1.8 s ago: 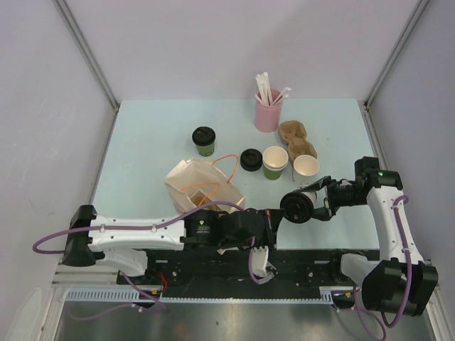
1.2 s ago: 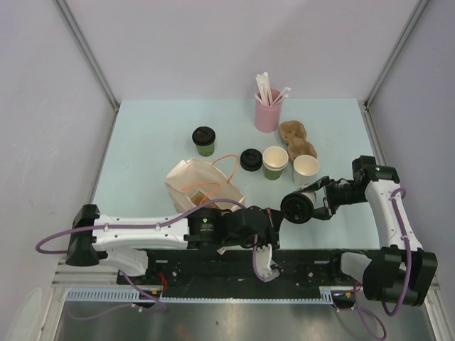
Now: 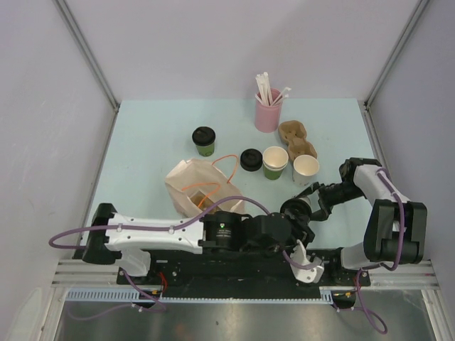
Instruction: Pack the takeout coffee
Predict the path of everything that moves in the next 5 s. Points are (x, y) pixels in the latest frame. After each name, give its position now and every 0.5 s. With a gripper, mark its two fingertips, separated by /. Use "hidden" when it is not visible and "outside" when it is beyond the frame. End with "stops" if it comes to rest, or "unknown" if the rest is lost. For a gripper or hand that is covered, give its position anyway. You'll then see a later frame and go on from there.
robot's left gripper: (308, 219)/(303, 232) (303, 220)/(306, 237) (301, 225)/(303, 239) (302, 221)/(303, 233) (302, 220)/(303, 222) (303, 220)/(303, 220) (302, 224)/(302, 224) (295, 231)/(295, 231) (280, 231)/(280, 231) (276, 236)/(276, 236) (278, 233)/(278, 233)
robot's right gripper: (290, 202)/(297, 219) (292, 200)/(298, 217) (293, 199)/(298, 217) (293, 198)/(299, 216) (294, 198)/(299, 215) (294, 197)/(300, 214) (294, 199)/(300, 216) (293, 198)/(304, 224) (297, 196)/(311, 221) (319, 167)/(338, 187) (326, 158)/(348, 175)

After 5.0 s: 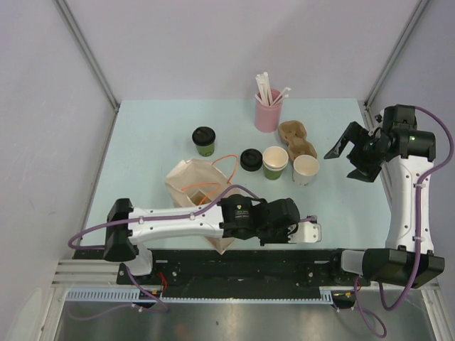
robot's left gripper: (278, 232)/(278, 232) (275, 238)/(275, 238) (274, 237)/(274, 238) (275, 232)/(274, 242) (283, 212)/(283, 233) (248, 161)/(257, 181) (172, 125)/(191, 136) (163, 153)/(182, 161) (164, 153)/(182, 161) (165, 147)/(184, 155) (167, 145)/(185, 154)
robot's right gripper: (327, 157)/(348, 175) (327, 159)/(349, 176) (327, 161)/(349, 177) (327, 161)/(349, 177) (324, 147)/(345, 162) (285, 162)/(303, 158) (273, 231)/(281, 213) (276, 239)/(288, 225) (266, 230)/(272, 222) stops

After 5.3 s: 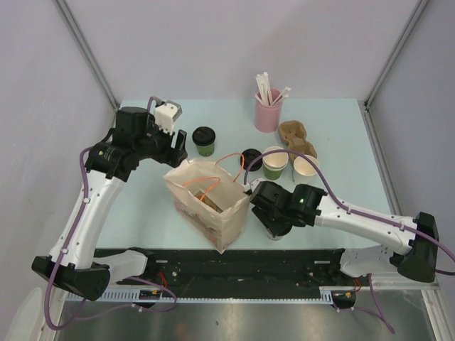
paper bag with orange handles: (208, 203) (209, 203) (208, 202) (208, 202) (208, 202) (208, 202) (208, 202) (213, 207) (223, 215) (232, 221) (232, 216)
white cup with black lid: (277, 224) (277, 227) (278, 229) (281, 228) (279, 202) (270, 154) (276, 146) (282, 142) (284, 138) (286, 135) (282, 135)
brown cardboard cup carrier: (208, 210) (208, 210) (208, 210) (208, 210) (208, 210) (208, 210) (208, 210) (213, 213) (222, 219) (230, 224) (230, 223)
robot's left gripper: (168, 145)/(186, 154) (168, 145)/(187, 155) (168, 145)/(186, 154) (168, 146)/(186, 155) (172, 150)/(187, 159) (177, 172)/(185, 196) (179, 136)/(193, 155) (183, 156)/(191, 168) (209, 172)/(209, 172) (232, 189)/(232, 189) (230, 178)/(230, 181)
robot's right gripper: (270, 230)/(275, 225) (271, 229)/(273, 227) (271, 229)/(271, 229) (275, 230)/(275, 230) (272, 197)/(272, 197) (268, 145)/(268, 145) (274, 141)/(274, 141) (278, 134)/(278, 134) (281, 132)/(281, 132) stops

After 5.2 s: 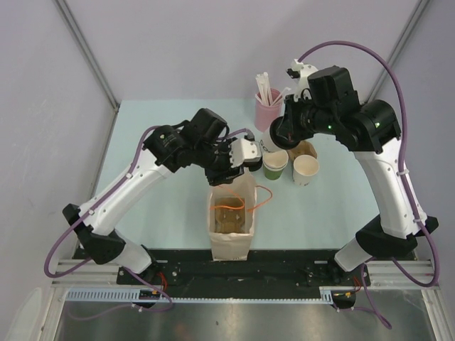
paper bag with orange handles: (232, 215) (232, 214) (232, 213) (231, 214) (230, 217) (227, 216) (227, 217) (225, 218) (224, 218) (223, 219) (221, 223)
white cup with black lid: (281, 135) (257, 152) (242, 169) (239, 178) (239, 177) (240, 192) (245, 203) (240, 205) (236, 207) stops
robot's left gripper: (229, 167)/(232, 182) (211, 150)/(221, 172) (201, 172)/(216, 187) (203, 191)/(215, 198) (209, 195)/(209, 195) (207, 192)/(207, 192) (202, 195)/(202, 195) (200, 195)/(200, 195) (201, 192)/(206, 194) (197, 194)/(202, 195) (197, 205)/(199, 205)
robot's right gripper: (279, 131)/(279, 131) (265, 139)/(265, 139) (241, 172)/(241, 172) (237, 177)/(237, 177) (236, 175)/(236, 175) (235, 189)/(235, 189) (240, 203)/(240, 203) (234, 201)/(234, 201) (232, 202)/(232, 202) (231, 202)/(231, 202) (234, 205)/(234, 205)

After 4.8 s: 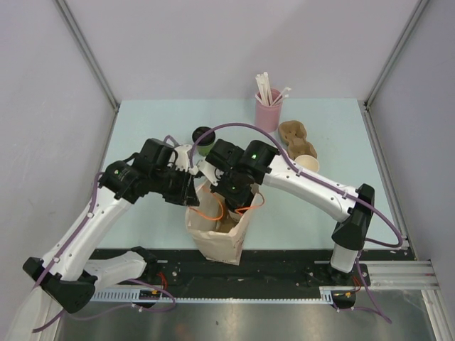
white cup with black lid: (238, 205) (235, 203) (232, 207) (230, 209) (228, 209) stops
brown cardboard cup carrier: (226, 227) hidden (220, 227) hidden hidden (215, 227) stops
robot's left gripper: (195, 203)/(199, 204) (197, 206)/(197, 206) (186, 197)/(196, 199) (179, 194)/(192, 197) (178, 192)/(191, 196) (180, 188)/(194, 192) (183, 184)/(197, 189) (182, 178)/(196, 184) (188, 177)/(201, 184) (194, 187)/(205, 196) (191, 180)/(203, 190)
robot's right gripper: (234, 205)/(234, 205) (232, 204)/(232, 204) (231, 213)/(231, 213) (228, 215)/(228, 215) (227, 218)/(229, 210) (228, 217)/(233, 203) (227, 218)/(234, 200) (215, 220)/(225, 201) (206, 207)/(220, 188) (210, 193)/(228, 178) (226, 181)/(247, 168)

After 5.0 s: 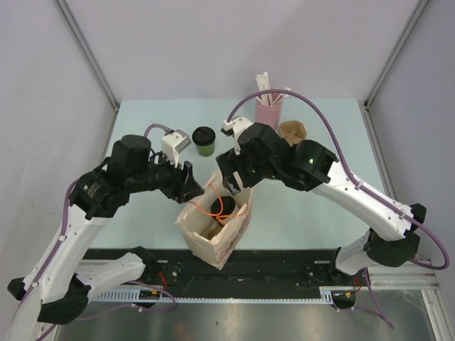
robot's left gripper: (192, 180)/(204, 190) (177, 170)/(192, 177) (162, 166)/(179, 169) (146, 170)/(164, 171) (153, 156)/(169, 160) (176, 120)/(187, 122) (187, 120)/(196, 123) (194, 125)/(200, 127) (192, 128)/(198, 130) (196, 129)/(196, 130) (192, 130)/(192, 130)
robot's right gripper: (225, 183)/(245, 169) (251, 145)/(274, 143) (263, 147)/(286, 148) (273, 140)/(295, 140) (251, 133)/(270, 131) (250, 150)/(269, 147) (250, 159)/(270, 156) (255, 165)/(275, 162) (261, 166)/(280, 163) stops

